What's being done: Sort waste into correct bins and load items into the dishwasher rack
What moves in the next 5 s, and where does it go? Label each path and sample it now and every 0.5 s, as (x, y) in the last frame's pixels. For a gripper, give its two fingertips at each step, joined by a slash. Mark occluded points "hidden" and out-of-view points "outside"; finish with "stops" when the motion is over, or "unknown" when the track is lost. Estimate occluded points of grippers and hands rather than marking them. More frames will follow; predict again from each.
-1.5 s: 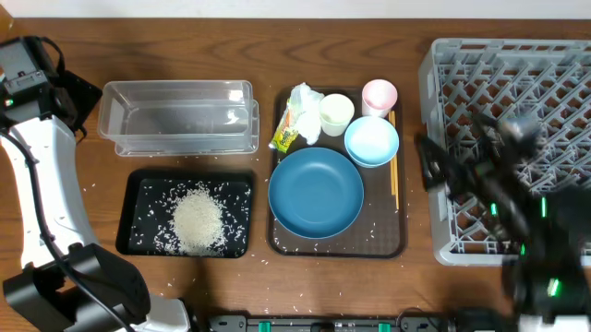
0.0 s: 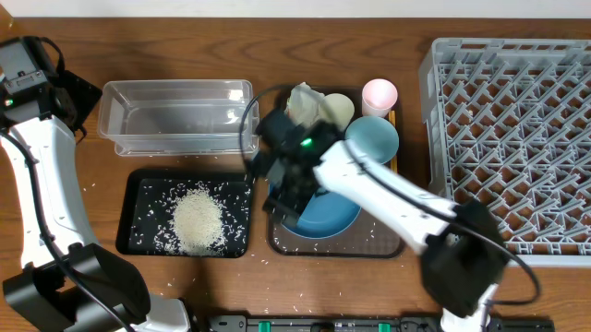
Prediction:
dark blue plate: (316, 192) (316, 192) (316, 192) (314, 187) (306, 180) (327, 116) (427, 63) (510, 37) (525, 37) (523, 48) (567, 66)
robot's right gripper: (276, 226)/(293, 196) (278, 251)/(289, 223) (283, 240)/(291, 223) (290, 231)/(291, 228) (286, 221)/(286, 221) (281, 150)/(281, 150) (411, 57)/(411, 57) (527, 29)/(527, 29) (507, 39)/(507, 39) (513, 52)/(513, 52) outside

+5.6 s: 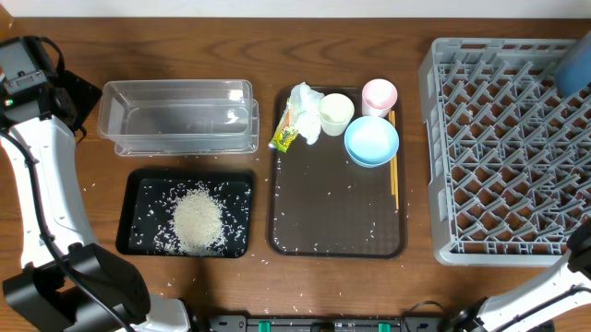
dark blue plate: (585, 63) (568, 57) (580, 73) (584, 74) (571, 59) (571, 61) (575, 74) (576, 79) (576, 80) (574, 109) (573, 113)
robot's right gripper: outside (577, 53)/(577, 53) outside outside (581, 39)/(581, 39) outside outside outside outside outside (585, 14)/outside

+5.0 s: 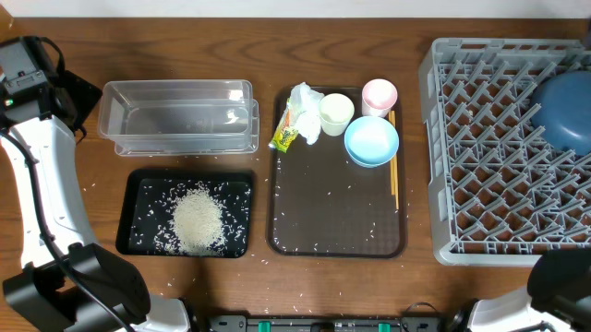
light blue bowl: (371, 141) (371, 141) (371, 141) (371, 141) (371, 141) (375, 144) (382, 134) (488, 121) (568, 126) stops
robot's right gripper: (585, 14)/outside (404, 54)/(438, 60) (336, 138)/(359, 131) (342, 153)/(361, 146) (347, 158)/(362, 153) (353, 154)/(353, 154) (355, 145)/(355, 145) (467, 95)/(467, 95) (568, 113)/(568, 113) (574, 123)/(574, 123) (563, 127)/(563, 127)

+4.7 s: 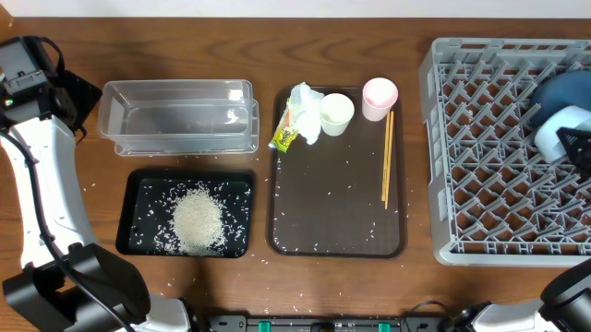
light blue bowl: (565, 134) (566, 126) (570, 135) (578, 136) (585, 133) (582, 124) (574, 125) (576, 137) (573, 149) (563, 160) (553, 170)
robot's right gripper: (562, 129)/(562, 129) (565, 125)/(565, 125) (571, 137)/(571, 137) (576, 143)/(576, 143) (589, 129)/(589, 129) (572, 120)/(572, 120) (565, 124)/(565, 124) (566, 138)/(567, 140) (575, 142)/(585, 158) outside (578, 136)/outside

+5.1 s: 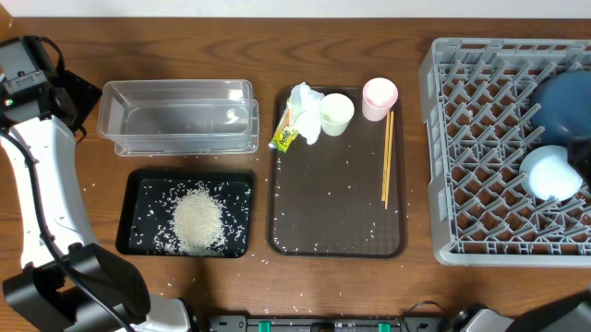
robot's right gripper: (573, 143)/(579, 150) (565, 164)/(565, 164) (579, 161)/(580, 161) (582, 157)/(582, 157) (584, 158)/(585, 160) (574, 172)/(574, 172) (578, 153)/(578, 153) (577, 139)/(578, 139) (562, 164)/(562, 164) (584, 154)/(584, 155) (570, 153)/(570, 153)

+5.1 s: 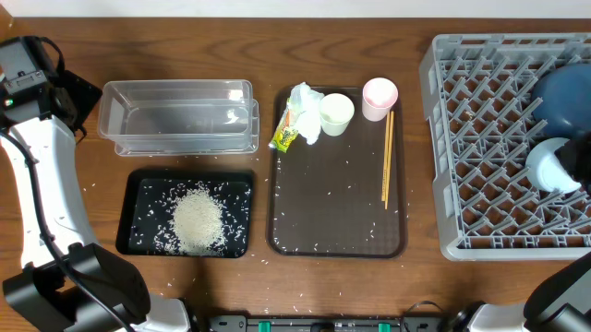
pink cup: (379, 99) (379, 99) (379, 99) (379, 99) (379, 99) (379, 99) (379, 99) (379, 97) (379, 96) (379, 95) (448, 60)
robot's right gripper: (569, 154)/(569, 154) (577, 151)/(577, 151) (583, 139)/(583, 139) (572, 129)/(572, 129) (484, 68)/(508, 79) (385, 25)/(410, 25) (349, 72)/(363, 73) (355, 86)/(370, 87) (359, 90)/(370, 91) (364, 93)/(364, 93) (427, 43)/(427, 43)

